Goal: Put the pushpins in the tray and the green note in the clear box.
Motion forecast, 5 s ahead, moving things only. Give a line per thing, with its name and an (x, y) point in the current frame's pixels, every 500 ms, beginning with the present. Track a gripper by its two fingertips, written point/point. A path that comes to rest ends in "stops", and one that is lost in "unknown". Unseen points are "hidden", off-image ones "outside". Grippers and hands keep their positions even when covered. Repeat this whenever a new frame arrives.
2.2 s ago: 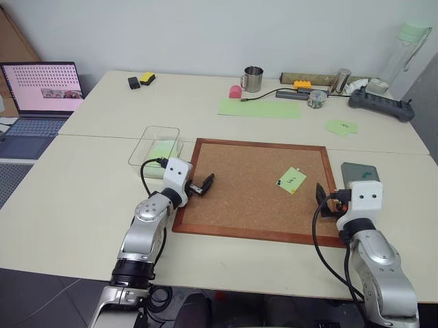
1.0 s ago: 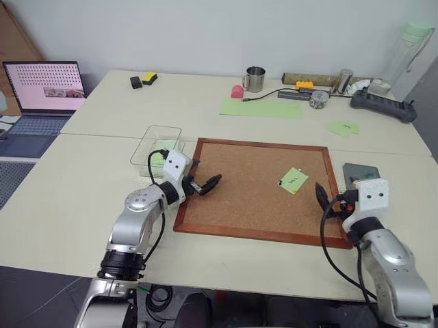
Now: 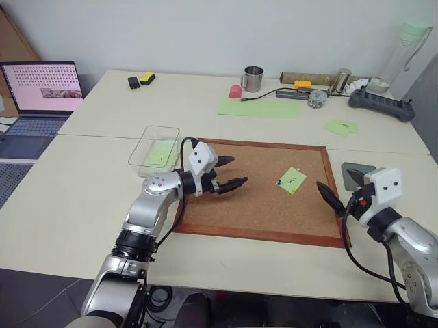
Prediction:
left gripper: (235, 159)/(248, 178) (245, 169)/(250, 177) (251, 180)/(252, 182) (252, 186)/(253, 188) (252, 186)/(252, 188) (252, 186)/(252, 188) (251, 187)/(251, 189) stops
right gripper: (317, 181)/(346, 169) (302, 178)/(331, 167) (293, 174)/(320, 165) (289, 169)/(311, 164) (289, 168)/(301, 165) (294, 166)/(297, 164) (292, 157)/(295, 156) (324, 163)/(327, 161) (358, 168)/(360, 167) (355, 168)/(367, 167) (350, 166)/(376, 163)

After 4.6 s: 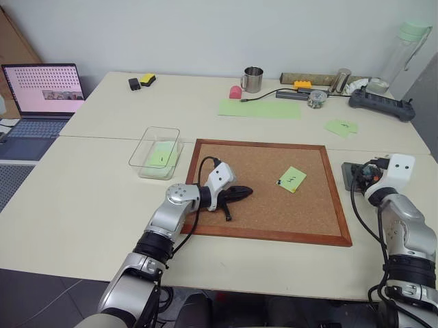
yellow pushpin: (294, 190) (294, 190) (294, 190) (294, 190) (294, 190) hidden hidden hidden hidden (360, 176) (360, 176)
right gripper: (353, 167)/(370, 167) (349, 165)/(378, 161) (311, 161)/(338, 153) (296, 178)/(313, 170) (284, 190)/(292, 184) (313, 181)/(319, 177) (341, 173)/(345, 170) (358, 168)/(361, 166) (355, 166)/(370, 166) (300, 177)/(314, 171) (274, 182)/(280, 177)

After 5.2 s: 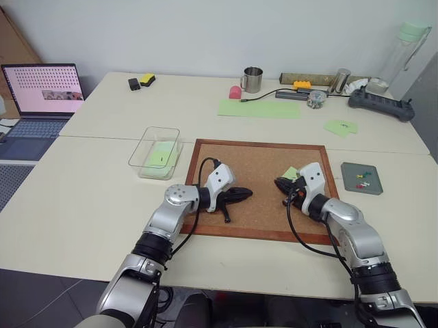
green paper note: (292, 180) (294, 179) (286, 176) (277, 174) (268, 173) (265, 175) (263, 177) (270, 178) (290, 178) (287, 177) (264, 160)
left gripper: (252, 192)/(252, 194) (253, 192)/(253, 194) (260, 184)/(259, 187) (268, 177)/(266, 181) (274, 171)/(271, 177) (271, 173)/(269, 178) (268, 175)/(266, 179) (276, 176)/(275, 179) (294, 178)/(294, 180) (292, 177)/(291, 179) (269, 159)/(270, 161)
right gripper: (274, 181)/(277, 179) (276, 180)/(279, 178) (269, 184)/(271, 181) (262, 188)/(263, 184) (254, 193)/(254, 189) (255, 188)/(255, 185) (257, 184)/(257, 181) (287, 179)/(288, 176) (359, 169)/(361, 168) (358, 163)/(376, 160) (340, 153)/(361, 147)

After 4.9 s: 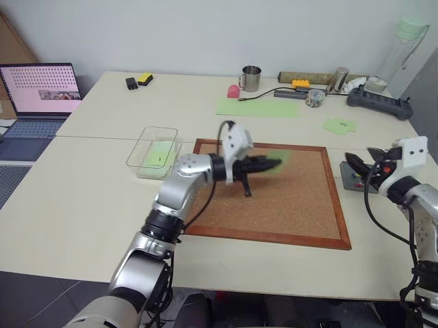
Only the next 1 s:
green paper note: (275, 162) (220, 154) (164, 146)
left gripper: (281, 161)/(281, 163) (220, 152)/(228, 152) (159, 143)/(175, 142)
right gripper: (346, 153)/(368, 148) (315, 154)/(335, 144) (285, 154)/(302, 140)

